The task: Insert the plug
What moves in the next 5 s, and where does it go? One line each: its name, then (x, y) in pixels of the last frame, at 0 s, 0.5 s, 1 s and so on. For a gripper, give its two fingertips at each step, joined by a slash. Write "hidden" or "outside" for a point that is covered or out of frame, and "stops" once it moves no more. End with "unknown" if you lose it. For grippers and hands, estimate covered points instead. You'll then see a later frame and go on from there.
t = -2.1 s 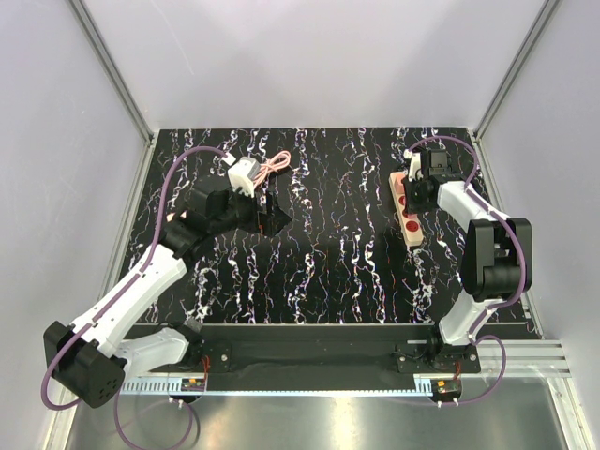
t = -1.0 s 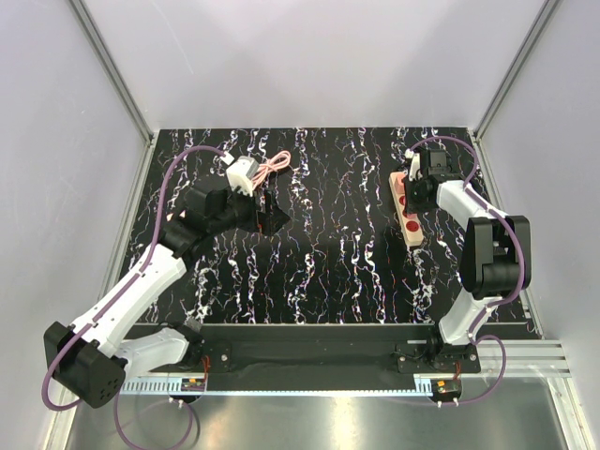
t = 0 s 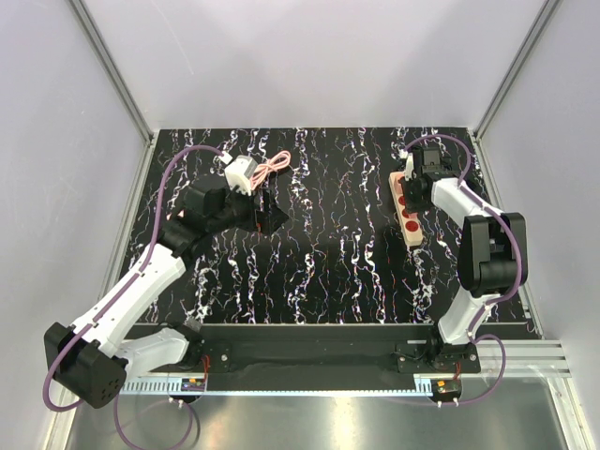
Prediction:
robot's left gripper: (261, 208)/(287, 216) (260, 208)/(287, 216) (260, 207)/(286, 215) (259, 207)/(286, 215) (259, 207)/(285, 215) (259, 207)/(285, 215) (259, 207)/(285, 215) (259, 207)/(285, 215) (259, 207)/(285, 214) (257, 206)/(284, 213) (242, 202)/(272, 205)
robot's right gripper: (408, 211)/(412, 210) (406, 212)/(411, 211) (406, 213)/(411, 212) (404, 214)/(409, 213) (403, 214)/(409, 213) (390, 213)/(404, 211) (397, 212)/(406, 211) (402, 213)/(407, 212) (402, 213)/(408, 212) (395, 214)/(420, 211) (392, 189)/(425, 187)

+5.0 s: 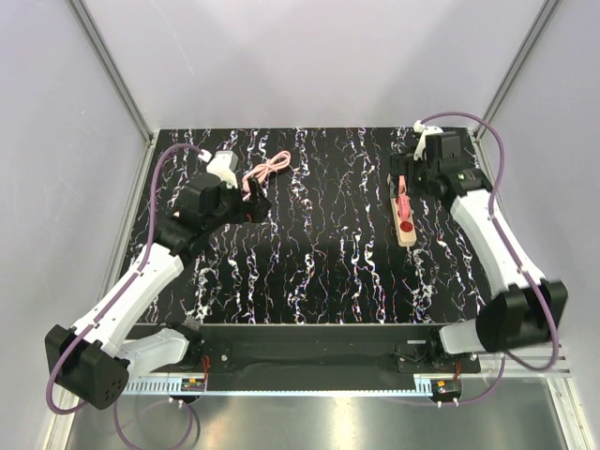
black cube plug adapter: hidden (189, 236) (189, 236) (191, 236) (209, 239) (260, 251) (278, 256) (278, 256) (275, 258) (301, 269) (301, 278)
robot's left gripper: (239, 202)/(270, 203) (162, 217)/(185, 193) (174, 241)/(193, 217) (186, 248)/(205, 227) (214, 242)/(231, 232) (259, 260)/(278, 249) (240, 212)/(266, 198) (214, 223)/(232, 205) (215, 218)/(233, 206) (271, 232)/(281, 243) (288, 255)/(290, 273)
robot's right gripper: (390, 189)/(422, 188) (359, 212)/(387, 219) (354, 226)/(380, 232) (354, 228)/(379, 232) (355, 234)/(381, 239) (347, 249)/(374, 253) (301, 260)/(329, 254) (265, 257)/(293, 247) (269, 266)/(287, 255) (295, 281)/(301, 266) (298, 293)/(299, 279)

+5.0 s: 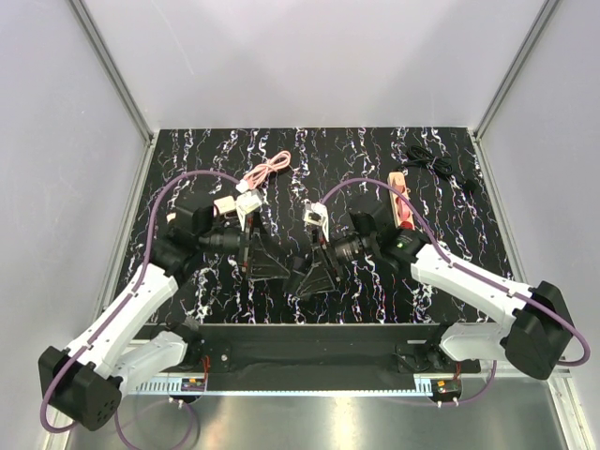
black cube plug adapter: (301, 278) (302, 276) (302, 277) (302, 283) (302, 284) (301, 281) (294, 265) (248, 223) (194, 213) (168, 216) (171, 217)
robot's left gripper: (287, 255)/(289, 272) (291, 266)/(292, 282) (295, 269)/(295, 280) (296, 271)/(296, 283) (296, 273)/(297, 284) (299, 265)/(299, 280) (301, 267)/(301, 277) (241, 223)/(257, 219) (164, 217)/(182, 208) (156, 218)/(174, 209) (162, 216)/(180, 208)
robot's right gripper: (299, 293)/(299, 279) (294, 290)/(295, 276) (296, 290)/(296, 278) (303, 283)/(305, 267) (305, 282)/(307, 270) (305, 279)/(306, 266) (303, 276)/(304, 263) (303, 214)/(323, 204) (315, 244)/(339, 237) stops

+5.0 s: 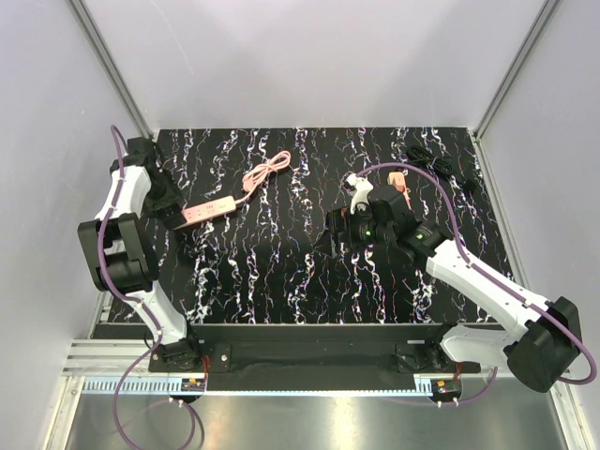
robot's left gripper: (162, 216)/(180, 208) (164, 214)/(182, 206) (163, 210)/(180, 202) (163, 209)/(181, 202) (164, 209)/(181, 202) (166, 213)/(183, 206) (167, 214)/(185, 208) (168, 212)/(186, 207) (166, 215)/(190, 208) (161, 201)/(192, 193) (247, 187)/(272, 198)
robot's right gripper: (315, 247)/(339, 239) (315, 247)/(339, 238) (315, 247)/(339, 239) (315, 248)/(338, 239) (314, 248)/(338, 240) (314, 249)/(338, 240) (314, 249)/(338, 240) (315, 249)/(339, 240) (315, 250)/(339, 241) (316, 250)/(340, 243) (345, 221)/(376, 221)

